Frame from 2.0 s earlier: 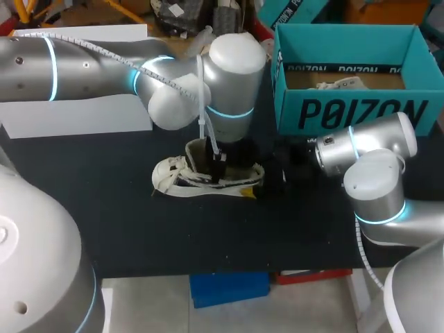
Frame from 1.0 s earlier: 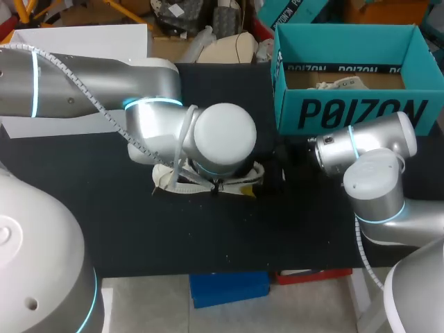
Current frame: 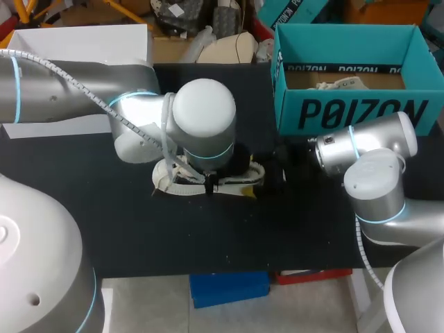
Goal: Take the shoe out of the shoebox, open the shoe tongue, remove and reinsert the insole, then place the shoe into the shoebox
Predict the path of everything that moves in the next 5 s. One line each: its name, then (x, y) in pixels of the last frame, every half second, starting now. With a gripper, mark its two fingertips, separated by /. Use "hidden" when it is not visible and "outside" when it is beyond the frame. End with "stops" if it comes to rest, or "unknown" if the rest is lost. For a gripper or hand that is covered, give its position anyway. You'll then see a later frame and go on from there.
blue and white insole: hidden hidden (216, 176) (217, 176) (218, 174) (221, 174) (231, 166) (246, 148) (246, 123) (248, 111) (259, 104)
robot's left gripper: (215, 177)/(214, 178) (212, 174)/(212, 176) (221, 170)/(220, 178) (229, 167)/(227, 177) (242, 168)/(241, 175) (246, 169)/(246, 172) (256, 163)/(256, 166) (276, 137)/(276, 140) (274, 103)/(274, 106) (266, 99)/(265, 102) (272, 77)/(272, 79)

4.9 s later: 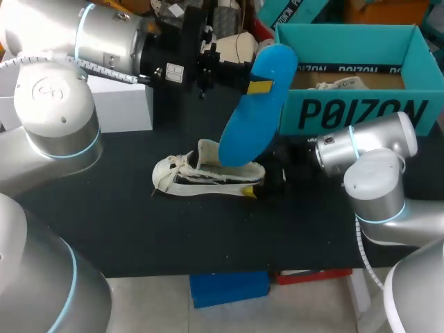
blue and white insole: (257, 108) (267, 92) (267, 84) (267, 76) stops
robot's left gripper: (271, 83)/(271, 85) (272, 53)/(272, 54) (273, 36)/(272, 38) (267, 29)/(266, 30) stops
robot's right gripper: (240, 191)/(241, 169) (240, 191)/(241, 169) (240, 191)/(241, 169) (242, 193)/(243, 169) (255, 185)/(254, 160) (257, 183)/(254, 156) (249, 185)/(247, 158) (245, 188)/(243, 161) (244, 191)/(242, 165) (239, 186)/(238, 159) (245, 190)/(243, 162)

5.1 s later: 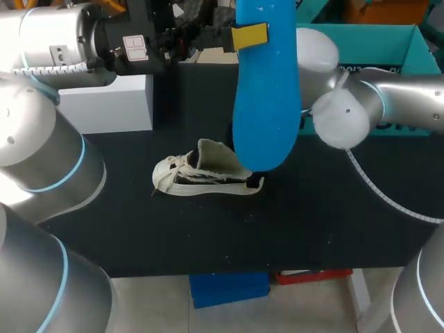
robot's right gripper: (244, 188)/(242, 160) (245, 189)/(244, 161) (245, 192)/(242, 164) (245, 195)/(242, 168) (251, 197)/(249, 171) (256, 179)/(255, 151) (241, 164)/(238, 141) (223, 166)/(220, 144) (218, 170)/(219, 154) (218, 164)/(218, 163) (218, 164)/(218, 163)

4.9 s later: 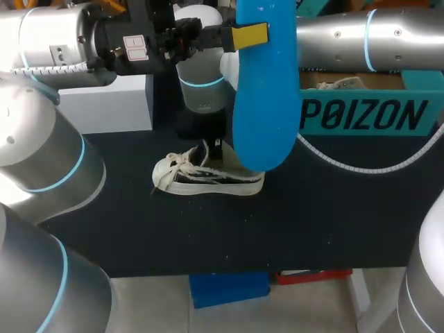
black and white canvas sneaker: (208, 171) (223, 146) (232, 133) (226, 141) (227, 146) (228, 151) stops
robot's right gripper: (218, 164)/(218, 163) (237, 140)/(237, 139) (247, 127)/(248, 126) (242, 138)/(243, 138) (241, 153)/(242, 153) (238, 158)/(245, 157) (219, 135)/(251, 140) (224, 123)/(257, 133) (231, 115)/(258, 132) (237, 101)/(253, 126) (245, 95)/(250, 122)

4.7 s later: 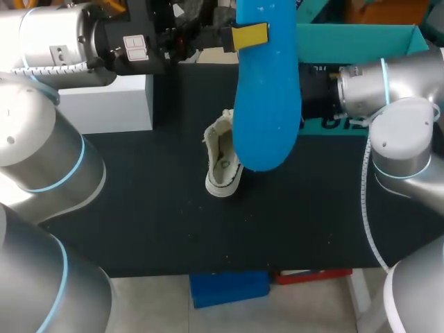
blue and white insole: (267, 75) (266, 87) (266, 99) (265, 112) (264, 112) (257, 141) (248, 163) (241, 167) (220, 173) (216, 169) (212, 160)
robot's left gripper: (267, 28)/(266, 30) (267, 28)/(266, 30) (267, 37)/(266, 39) (266, 86)/(265, 88) (264, 89)/(263, 92) (256, 135)/(255, 139) (249, 162)/(248, 166) (243, 177)/(242, 181) (219, 193)/(219, 195) (223, 195)/(223, 197) (219, 196)/(218, 198)
robot's right gripper: (240, 96)/(251, 123) (248, 95)/(250, 123) stops

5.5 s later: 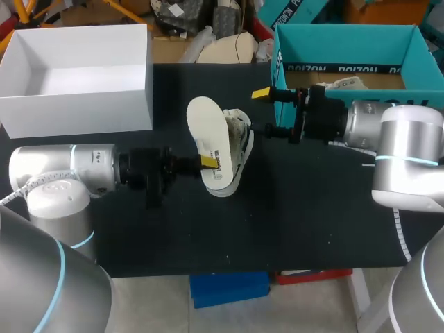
blue and white insole: (210, 142) (212, 133) stops
robot's left gripper: (217, 165)/(217, 167) (217, 156)/(217, 158) (215, 155)/(215, 157) (215, 155)/(215, 157) (215, 155)/(215, 157) (215, 155)/(215, 157) (215, 155)/(215, 157) (207, 151)/(206, 156) (184, 135)/(171, 149) (200, 104)/(178, 116) (205, 106)/(179, 119)
robot's right gripper: (251, 97)/(250, 124) (252, 97)/(250, 124) (244, 102)/(247, 127) (226, 118)/(231, 137) (212, 126)/(215, 136) (210, 124)/(213, 133) (211, 127)/(211, 128) stops

